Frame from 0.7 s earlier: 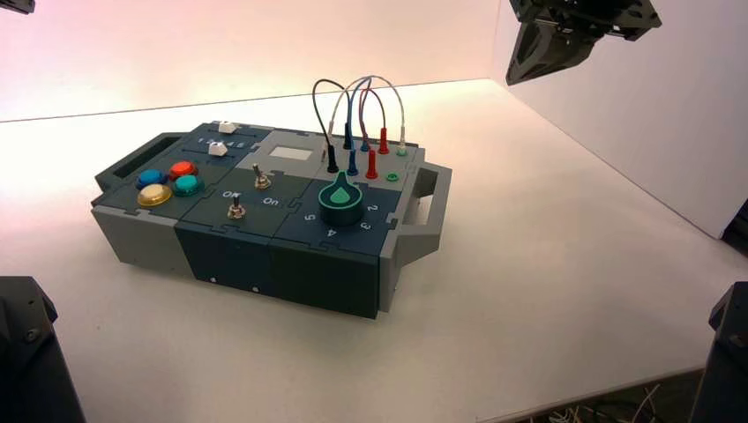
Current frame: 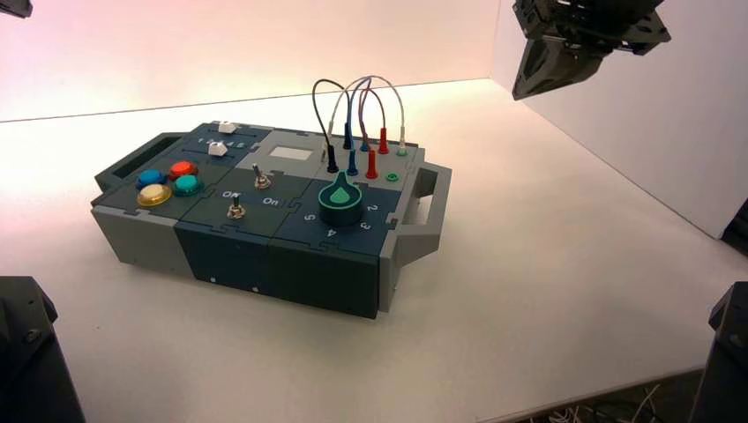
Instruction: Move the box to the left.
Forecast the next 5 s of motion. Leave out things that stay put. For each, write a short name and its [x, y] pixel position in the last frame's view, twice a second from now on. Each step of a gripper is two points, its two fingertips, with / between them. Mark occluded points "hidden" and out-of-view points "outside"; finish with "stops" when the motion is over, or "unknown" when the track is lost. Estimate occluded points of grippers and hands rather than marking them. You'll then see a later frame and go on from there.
grey control box with buttons and wires: [271, 215] [271, 215] [271, 215] [271, 215] [266, 216] [249, 217] [209, 218] [162, 220] [132, 220] [112, 223] [110, 223]
robot's left gripper: [1, 3]/[1, 3] [11, 49]/[11, 49] [25, 66]/[25, 66] [45, 87]/[45, 87] [57, 94]/[57, 94] [39, 88]/[39, 88] [33, 84]/[33, 84] [23, 85]/[23, 85] [15, 83]/[16, 83] stops
robot's right gripper: [527, 89]/[528, 89] [526, 88]/[526, 88] [480, 132]/[481, 133] [471, 158]/[472, 158] [451, 168]/[451, 168] [406, 167]/[407, 167] [360, 156]/[361, 156] [337, 156]/[337, 156] [296, 150]/[296, 150] [280, 150]/[280, 150] [283, 148]/[283, 148]

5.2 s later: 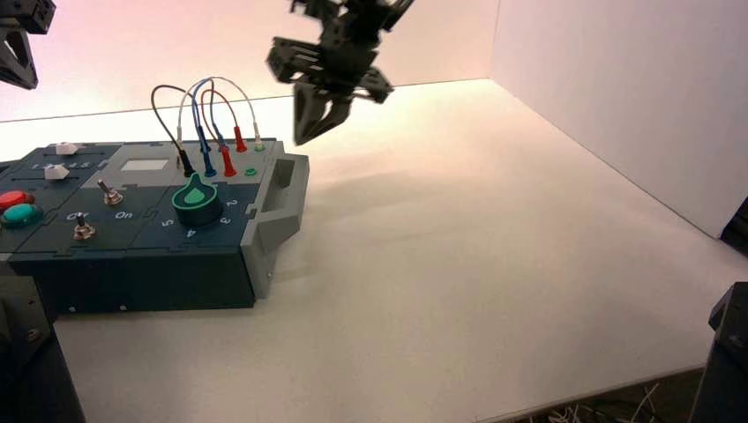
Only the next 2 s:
robot's left gripper: [12, 78]/[12, 78] [12, 77]/[12, 77] outside outside outside
robot's right gripper: [298, 136]/[299, 136] [319, 122]/[320, 122] [352, 91]/[352, 91] [368, 25]/[369, 25] outside

